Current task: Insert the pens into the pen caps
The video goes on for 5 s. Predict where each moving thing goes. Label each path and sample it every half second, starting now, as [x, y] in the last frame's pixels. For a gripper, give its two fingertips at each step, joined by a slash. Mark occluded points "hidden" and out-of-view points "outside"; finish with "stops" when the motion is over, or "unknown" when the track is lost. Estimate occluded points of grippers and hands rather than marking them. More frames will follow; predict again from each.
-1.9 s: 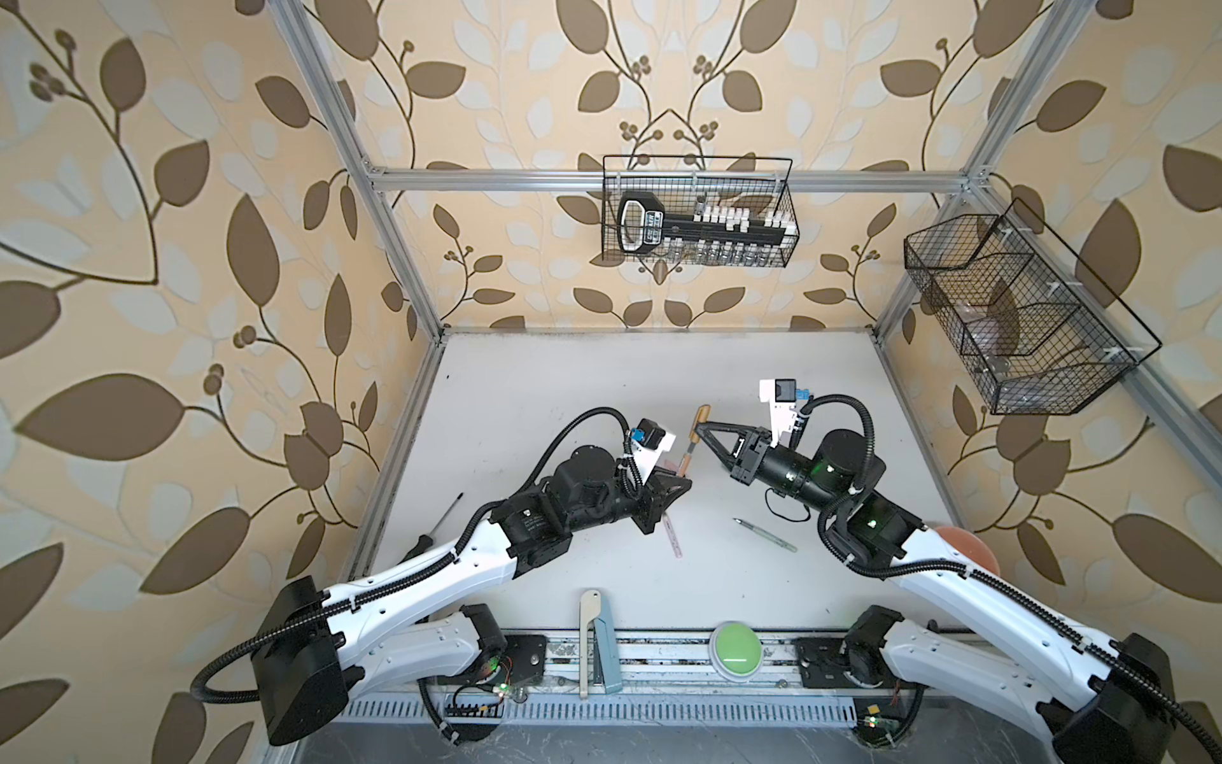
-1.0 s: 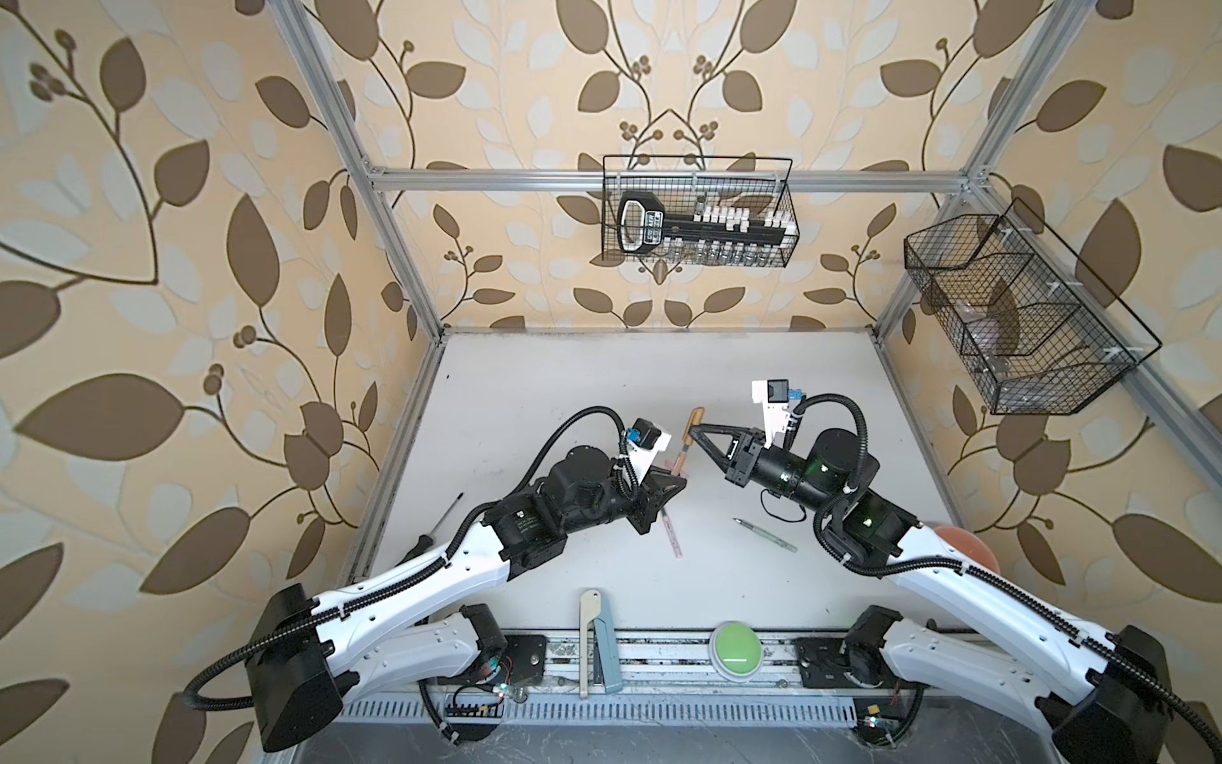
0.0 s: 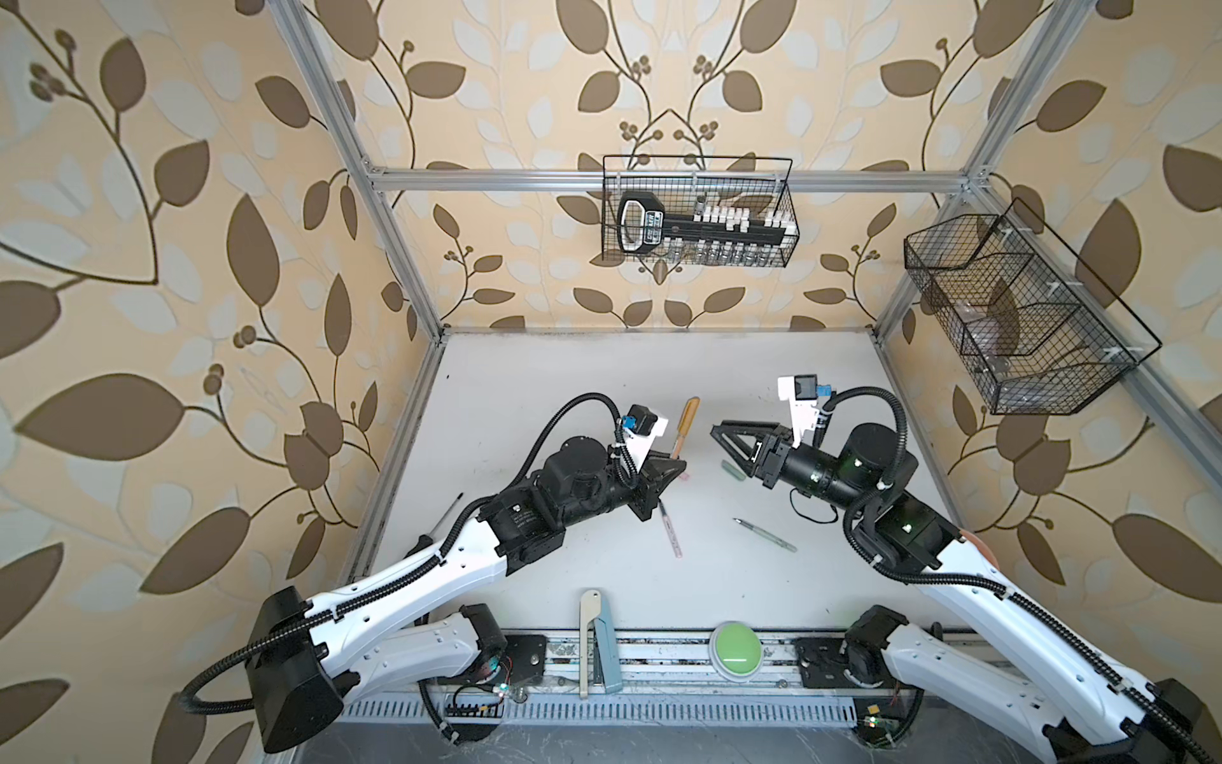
orange pen: [678, 445] [680, 450] [683, 454] [684, 453] [681, 450] [680, 445] [680, 442] [667, 393] [664, 385] [677, 442] [677, 444]
orange pen cap: [689, 414] [691, 420] [694, 425] [693, 424] [692, 422] [695, 422] [696, 419] [678, 367] [671, 356] [688, 415] [687, 418]
robot's left gripper: [680, 461]/[684, 464] [682, 467]/[686, 471] [685, 471]/[689, 474] [685, 470]/[689, 474] [680, 463]/[684, 467] [678, 455]/[682, 459] [675, 449]/[679, 453] [657, 348]/[662, 350] [665, 410]/[669, 412] [678, 462]/[682, 465] [679, 464]/[683, 467]
robot's right gripper: [713, 430]/[720, 426] [700, 416]/[708, 412] [695, 415]/[701, 412] [694, 414]/[697, 412] [693, 411]/[694, 411] [700, 414]/[701, 413] [698, 412]/[699, 411] [673, 495]/[673, 495] [729, 431]/[738, 427] [694, 424]/[705, 420] [690, 410]/[699, 407]

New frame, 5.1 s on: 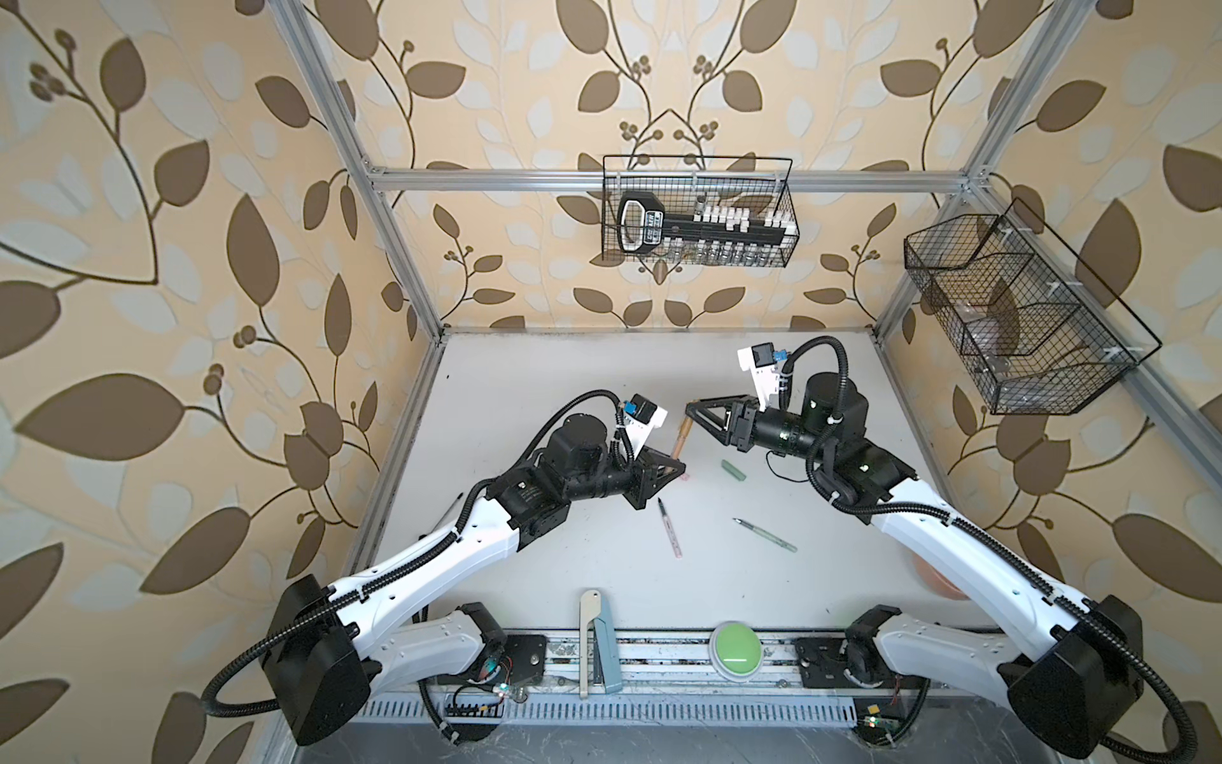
orange pen: [678, 445] [680, 445] [678, 447] [676, 449] [680, 453] [670, 443] [668, 432] [671, 433] [691, 429] [748, 411] [788, 430]
orange pen cap: [687, 418] [687, 420] [688, 423] [689, 426] [693, 430] [680, 416] [676, 405] [677, 406] [696, 401] [752, 378] hidden
robot's left gripper: [680, 464]/[683, 467] [680, 466]/[684, 469] [676, 459]/[680, 462] [672, 461]/[676, 465] [678, 464]/[681, 468] [670, 462]/[674, 465] [671, 453]/[676, 455] [675, 455]/[679, 457] [666, 453]/[686, 464] [612, 459]/[658, 469] [585, 480]/[634, 482]
robot's right gripper: [688, 408]/[696, 405] [685, 407]/[689, 406] [684, 405]/[686, 405] [689, 417]/[690, 416] [694, 415]/[696, 415] [697, 428]/[705, 424] [675, 438]/[685, 435] [662, 424]/[669, 422] [665, 416]/[667, 415] [742, 388]/[746, 389] [797, 424]/[801, 423]

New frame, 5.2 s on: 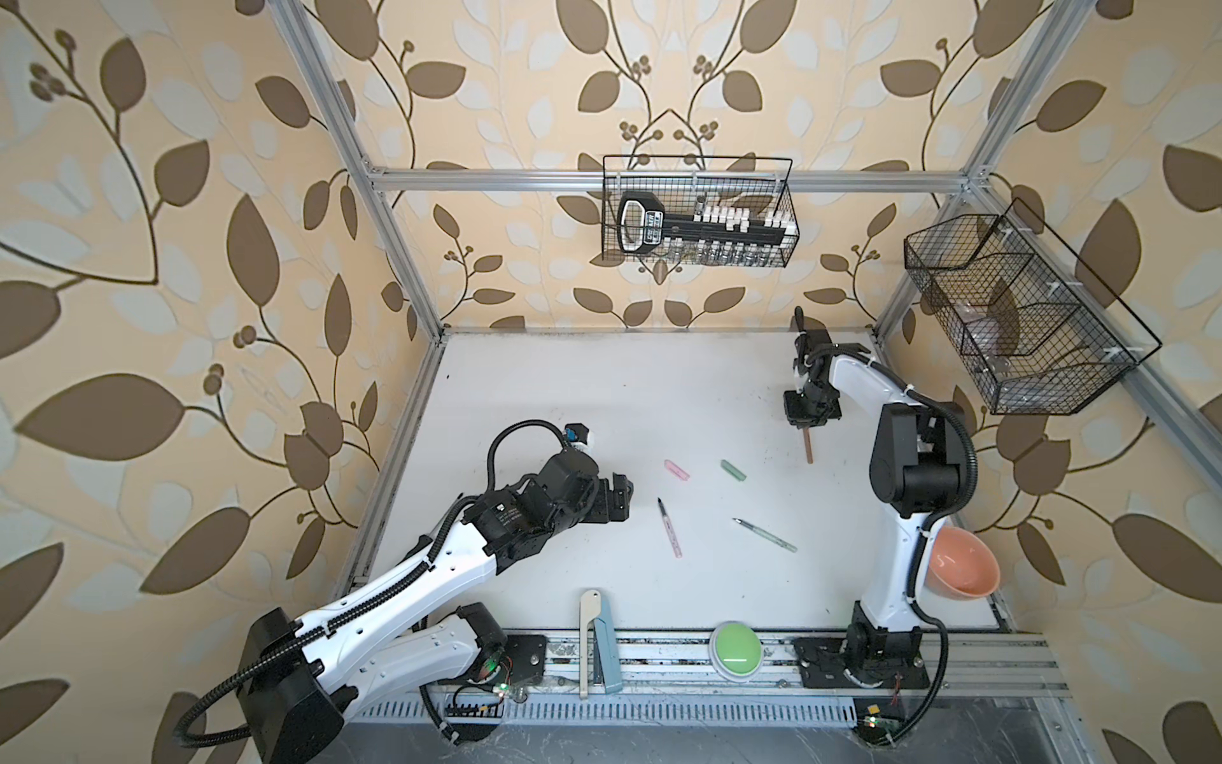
robot's left gripper: [582, 488]/[631, 488] [576, 492]/[626, 492] [573, 490]/[624, 488] [612, 534]/[656, 536] [644, 541]/[680, 541] [656, 541]/[685, 542] [639, 543]/[665, 548] [656, 543]/[666, 545] [660, 542]/[663, 543] [676, 531]/[679, 532] [683, 529]/[686, 530]
robot's right gripper: [800, 425]/[804, 425] [803, 429]/[818, 429] [792, 411]/[815, 411] [745, 491]/[768, 489] [750, 506]/[771, 507] [748, 509]/[769, 509] [741, 512]/[761, 512] [745, 506]/[763, 506] [727, 518]/[743, 519] [696, 510]/[711, 512] [680, 495]/[692, 497]

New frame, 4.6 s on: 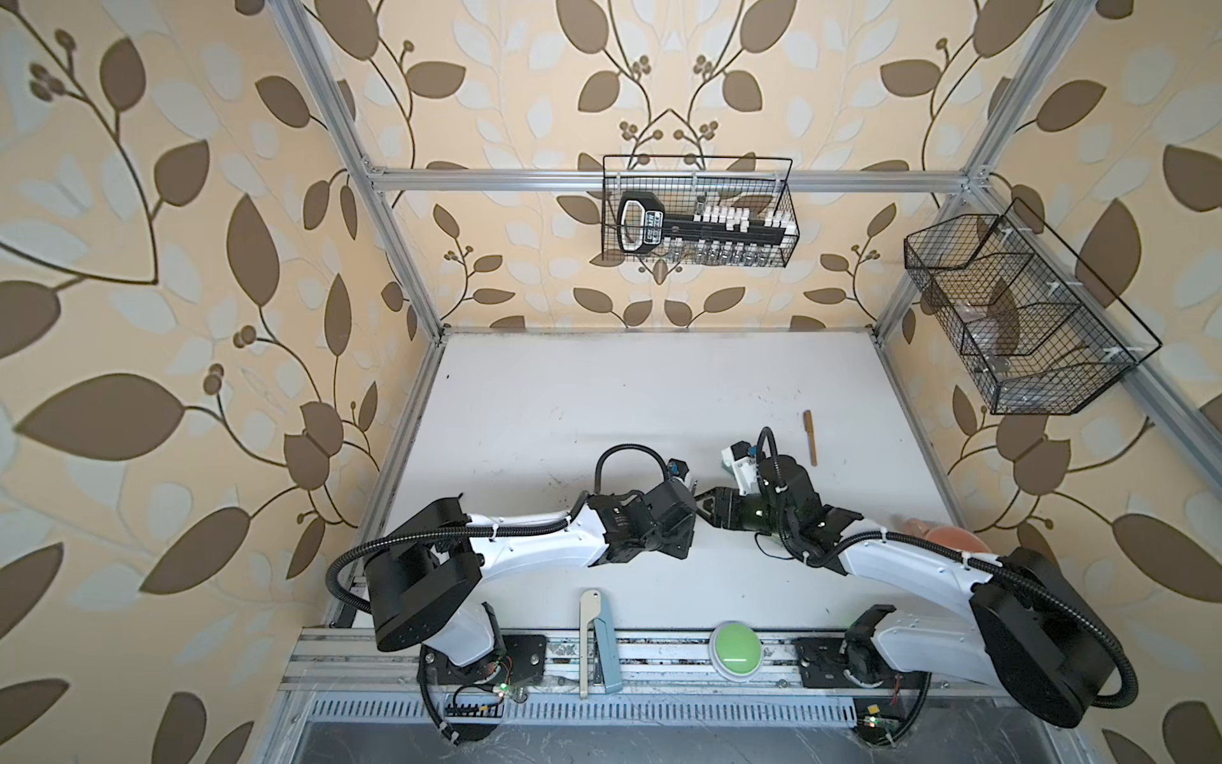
pink pen: hidden hidden hidden [695, 494] [695, 493] [692, 492] [666, 482] [631, 474] [619, 484] stops
robot's left gripper: [681, 528]/[685, 529] [682, 529]/[686, 530] [683, 522]/[691, 525] [676, 507]/[706, 517] [693, 513]/[711, 520] [695, 513]/[703, 515] [673, 508]/[678, 510] [634, 501]/[638, 502] [622, 509]/[626, 511] stops
robot's right gripper: [689, 503]/[703, 505] [680, 496]/[691, 497] [684, 493]/[686, 494] [696, 473]/[697, 473] [691, 475]/[693, 475] [690, 478]/[691, 478] [718, 445]/[731, 445] [684, 468]/[705, 462] [667, 468]/[686, 458] stops

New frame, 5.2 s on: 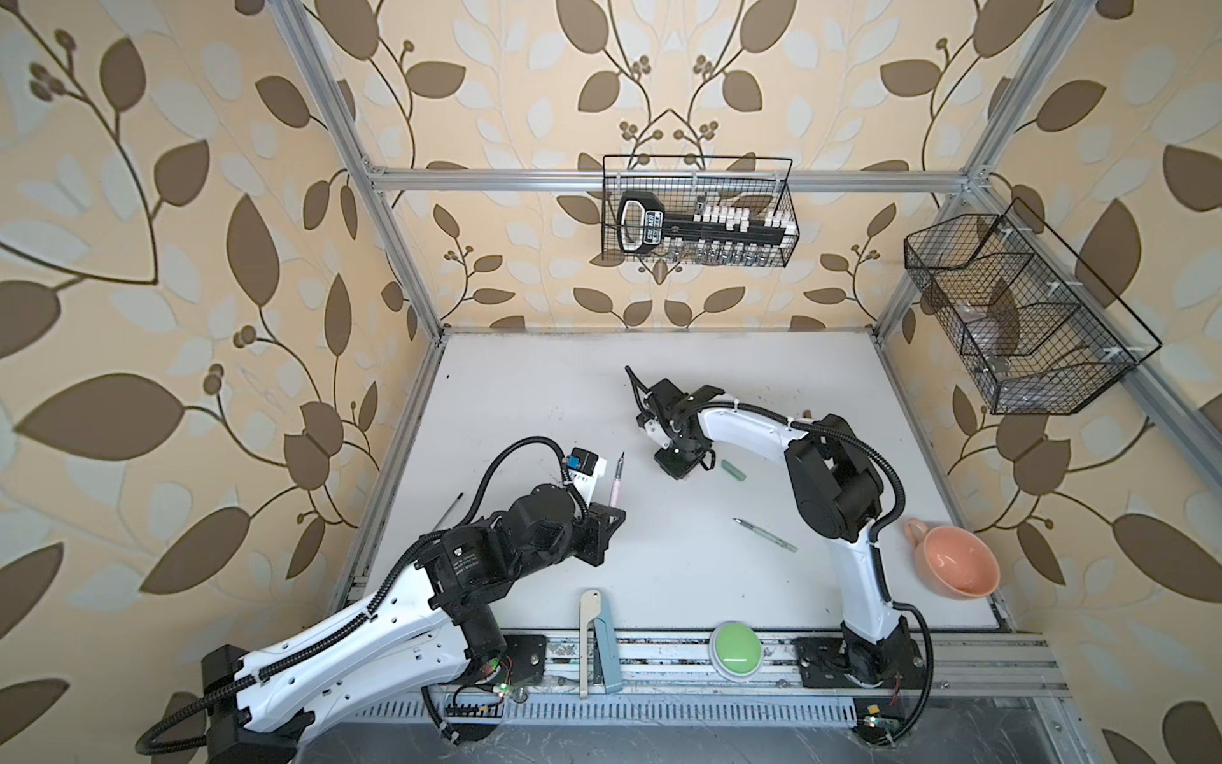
pink pen: [615, 487] [624, 491] [646, 498] [665, 494] [675, 489] [678, 485] stops
pink pen cap: hidden hidden [705, 460] [704, 439] [702, 426] [698, 422] [696, 423] [694, 426] stops
robot's left gripper: [618, 514]/[623, 516] [626, 516]/[630, 518] [645, 523]/[650, 524] [661, 518]/[665, 520] [674, 513]/[678, 516] stops
robot's right gripper: [673, 474]/[681, 466] [683, 470]/[689, 466] [700, 457]/[705, 456] [705, 436]/[708, 438] [700, 424]/[702, 426] [698, 420]/[700, 422] [694, 422]/[696, 424] [691, 424]/[693, 426] [693, 421]/[695, 422] [690, 423]/[692, 424] [684, 427]/[686, 428]

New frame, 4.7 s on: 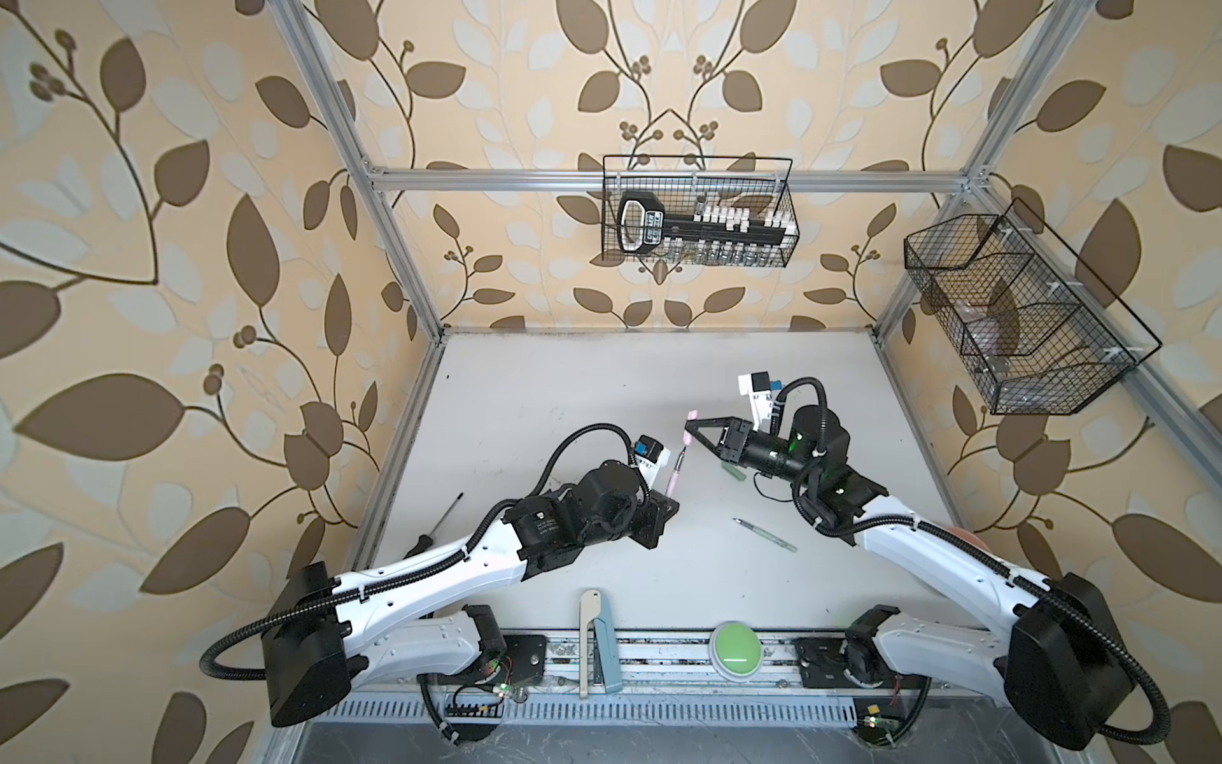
robot's right gripper: [687, 425]/[690, 426] [683, 428]/[685, 430] [681, 431]/[683, 432] [679, 431]/[681, 433] [679, 434]/[682, 435] [677, 435]/[680, 436] [670, 445]/[672, 446] [680, 446]/[688, 445] [687, 426]/[695, 424] [678, 427]/[684, 425] [677, 427]/[682, 426]

